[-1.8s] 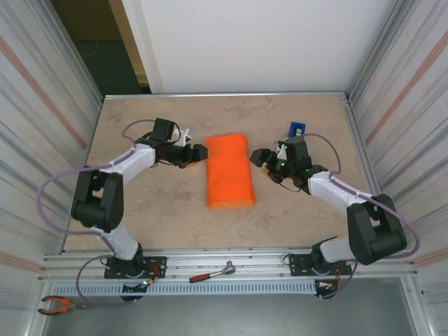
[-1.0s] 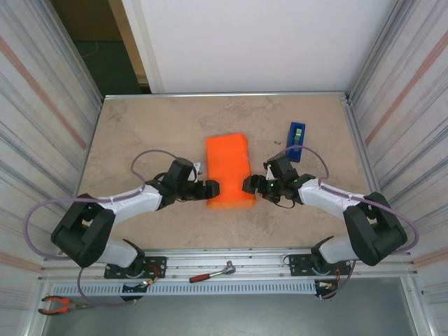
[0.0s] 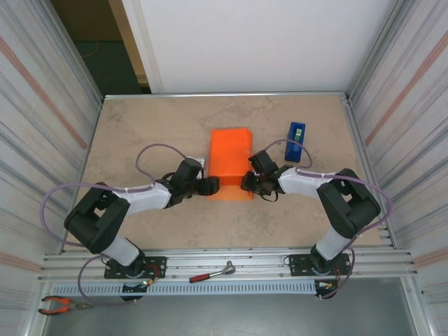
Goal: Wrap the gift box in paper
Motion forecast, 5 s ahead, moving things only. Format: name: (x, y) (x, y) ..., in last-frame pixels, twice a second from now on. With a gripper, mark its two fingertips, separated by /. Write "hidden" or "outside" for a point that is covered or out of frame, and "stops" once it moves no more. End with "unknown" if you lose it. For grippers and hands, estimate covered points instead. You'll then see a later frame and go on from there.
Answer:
robot's left gripper: (205, 181)/(218, 181) (211, 181)/(216, 182) (214, 182)/(215, 182) (207, 183)/(220, 184) (209, 179)/(220, 180) (209, 181)/(219, 182) (200, 169)/(222, 171) (200, 153)/(221, 157) (198, 181)/(213, 181) (211, 187)/(211, 187) (198, 180)/(215, 181)

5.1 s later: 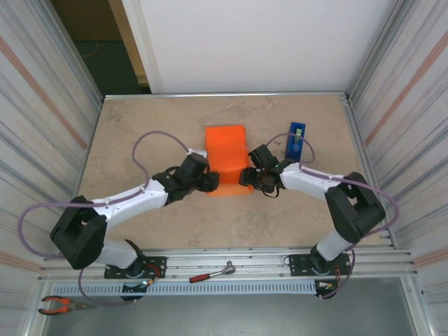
robot's left gripper: (197, 172)/(216, 175) (215, 155)/(229, 170) (213, 160)/(223, 175) (214, 159)/(222, 173) (215, 159)/(223, 173) (216, 160)/(224, 173) stops
robot's right gripper: (245, 178)/(261, 182) (262, 173)/(277, 181) (260, 180)/(272, 187) (250, 187)/(259, 191) (249, 186)/(250, 187) (245, 181)/(245, 181) (239, 175)/(239, 175) (232, 175)/(240, 180) (254, 173)/(254, 173) (244, 173)/(244, 173) (242, 179)/(242, 180)

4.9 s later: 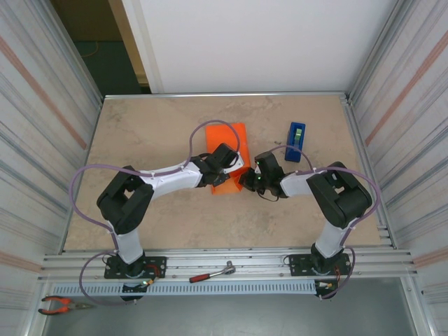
robot's left gripper: (219, 161)/(224, 172) (219, 161)/(224, 172) (219, 162)/(224, 172) (219, 162)/(224, 172) (220, 161)/(225, 172) (203, 146)/(218, 156) (184, 173)/(189, 172) (194, 183)/(196, 183) (189, 178)/(199, 176) (202, 181)/(208, 181) (208, 184)/(208, 184)
robot's right gripper: (241, 179)/(241, 179) (250, 173)/(250, 173) (245, 176)/(245, 176) (248, 172)/(249, 172) (241, 176)/(242, 176) (236, 182)/(236, 182) (235, 182)/(236, 183) (237, 183)/(237, 183) (237, 181)/(237, 182) stops

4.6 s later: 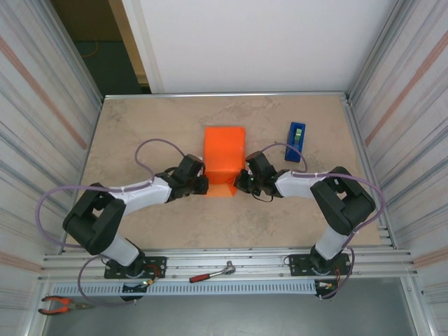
robot's left gripper: (203, 182)/(207, 182) (208, 184)/(208, 184) (192, 175)/(206, 175) (194, 179)/(196, 179) (209, 184)/(211, 184) (215, 179)/(217, 179) (220, 176)/(222, 176) (218, 172)/(221, 172) (194, 178)/(198, 177) (194, 184)/(200, 184) (199, 182)/(205, 182)

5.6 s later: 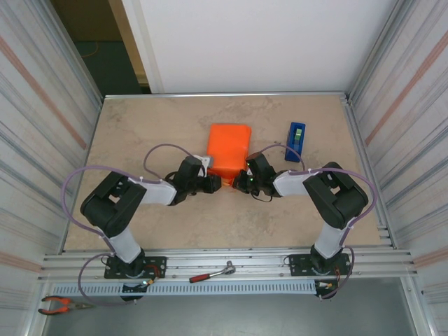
robot's left gripper: (218, 179)/(223, 179) (216, 178)/(221, 179) (209, 180)/(221, 181) (208, 180)/(220, 181) (215, 182)/(226, 185) (220, 177)/(231, 180) (221, 177)/(232, 180) (210, 162)/(222, 163) (202, 175)/(203, 175) (214, 182)/(214, 182) (215, 180)/(216, 180)

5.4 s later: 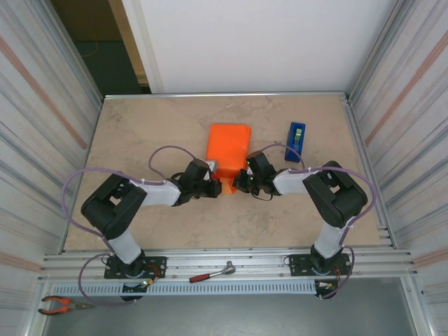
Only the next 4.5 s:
robot's left gripper: (222, 186)/(222, 186) (214, 171)/(220, 171) (203, 144)/(213, 142) (208, 161)/(216, 160) (198, 154)/(209, 152) (218, 161)/(223, 161) (221, 167)/(226, 167) (222, 166)/(226, 166) stops
robot's right gripper: (235, 182)/(235, 182) (253, 165)/(253, 165) (261, 154)/(261, 154) (247, 147)/(247, 147) (259, 149)/(260, 149) (233, 179)/(234, 179) (226, 186)/(226, 186) (228, 188)/(228, 188) (235, 183)/(235, 183) (235, 186)/(235, 186)

